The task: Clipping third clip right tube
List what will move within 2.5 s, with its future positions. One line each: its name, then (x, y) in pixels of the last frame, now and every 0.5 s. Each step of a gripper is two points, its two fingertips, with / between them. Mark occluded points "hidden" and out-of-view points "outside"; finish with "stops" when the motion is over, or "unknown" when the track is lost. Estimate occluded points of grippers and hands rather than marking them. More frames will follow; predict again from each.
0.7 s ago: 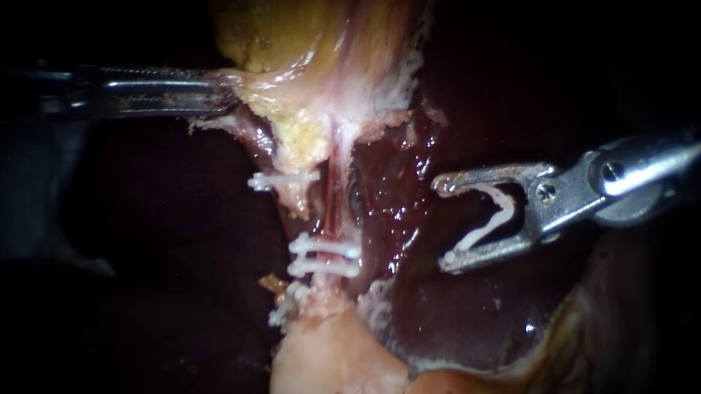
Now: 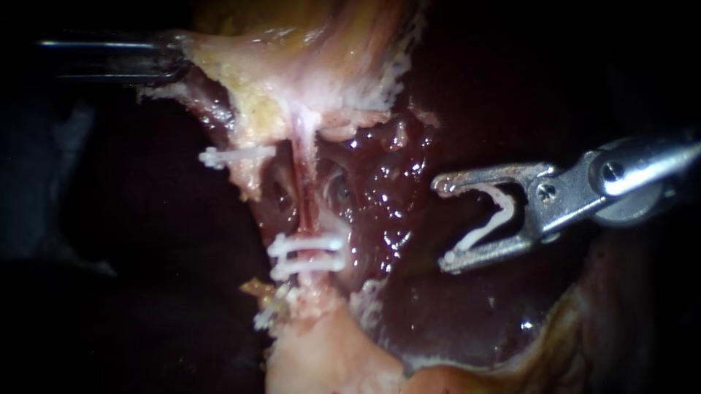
white surgical clip: (484, 214) (442, 204) (368, 191) (315, 189) (298, 199) (300, 197)
right gripper: (435, 185)/(441, 264) (400, 173)/(394, 247) (337, 165)/(323, 228) (287, 167)/(268, 223) (257, 175)/(244, 234) (252, 175)/(244, 232)

